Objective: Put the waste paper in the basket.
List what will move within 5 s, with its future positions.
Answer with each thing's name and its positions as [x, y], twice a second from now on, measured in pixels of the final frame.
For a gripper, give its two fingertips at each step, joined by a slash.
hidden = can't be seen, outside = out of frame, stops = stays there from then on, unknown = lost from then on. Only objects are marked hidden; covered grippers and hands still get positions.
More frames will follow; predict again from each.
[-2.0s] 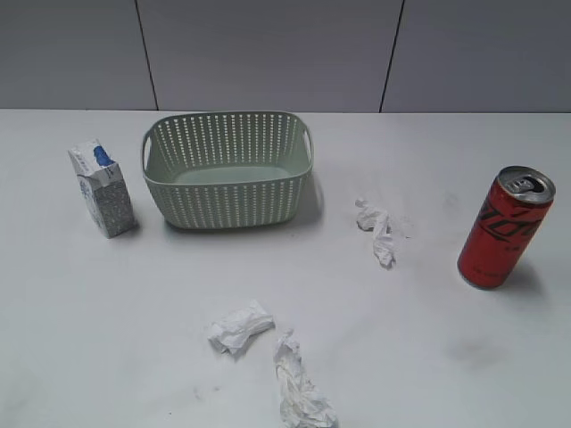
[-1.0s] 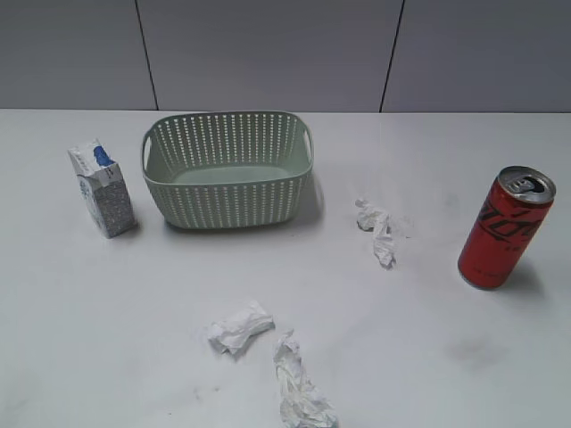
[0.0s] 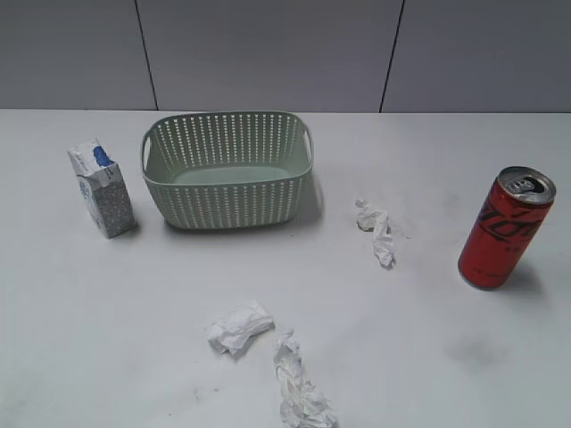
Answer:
small twisted white tissue: [377, 232] [377, 232] [377, 232] [377, 233] [372, 228] [380, 167] [321, 74] [262, 115] [265, 166] [274, 168] [274, 168]
robot's right gripper: outside [494, 114]/[542, 87] [382, 191]/[417, 168] [368, 239]/[400, 218] [372, 248]/[395, 231] [388, 196]/[388, 196] [335, 85]/[335, 85] [258, 120]/[261, 117] [242, 148]/[275, 121] [293, 246]/[334, 224] [276, 330]/[322, 299]

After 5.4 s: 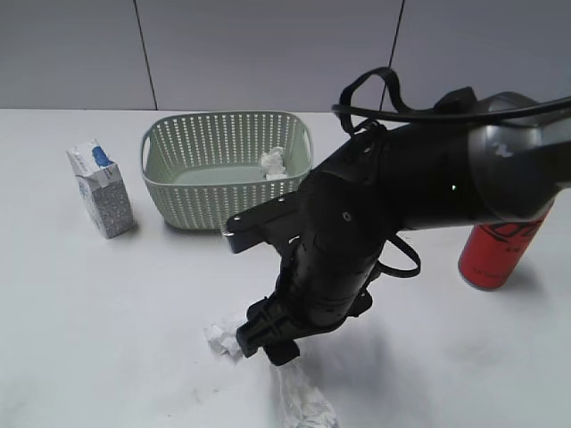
long crumpled white tissue: [301, 385] [302, 388] [302, 353] [228, 116] [234, 124] [228, 159] [224, 177] [224, 177] [224, 177] hidden hidden
folded white tissue wad: [239, 328] [239, 328] [239, 328] [239, 328] [239, 328] [239, 328] [239, 328] [239, 329] [237, 324] [227, 297] [219, 267]
robot's right gripper: [275, 351]/[321, 321] [274, 382]/[315, 355] [284, 340]/[287, 338] [207, 97]/[210, 95] [213, 105]/[214, 104] [212, 131]/[253, 107] [256, 179]/[301, 160] [219, 295]/[263, 261] [229, 344]/[269, 310] [236, 329]/[249, 318] [217, 231]/[217, 231]

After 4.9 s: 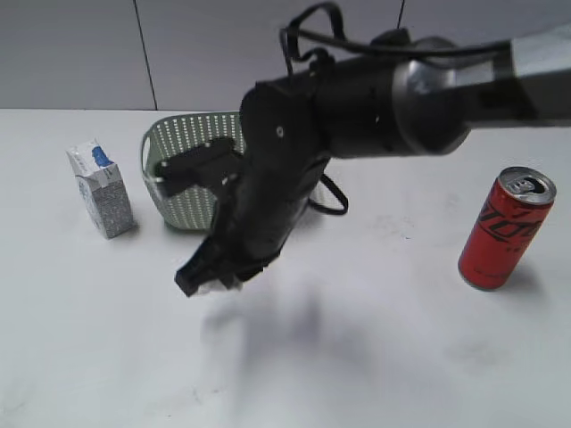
folded white tissue wad: [219, 277] [217, 236] [214, 195] [212, 160] stops
robot's right gripper: [230, 278]/[230, 278] [188, 73]/[188, 73] [212, 105]/[221, 101] [223, 130]/[264, 109] [389, 108]/[435, 88] [521, 21]/outside outside outside outside stops

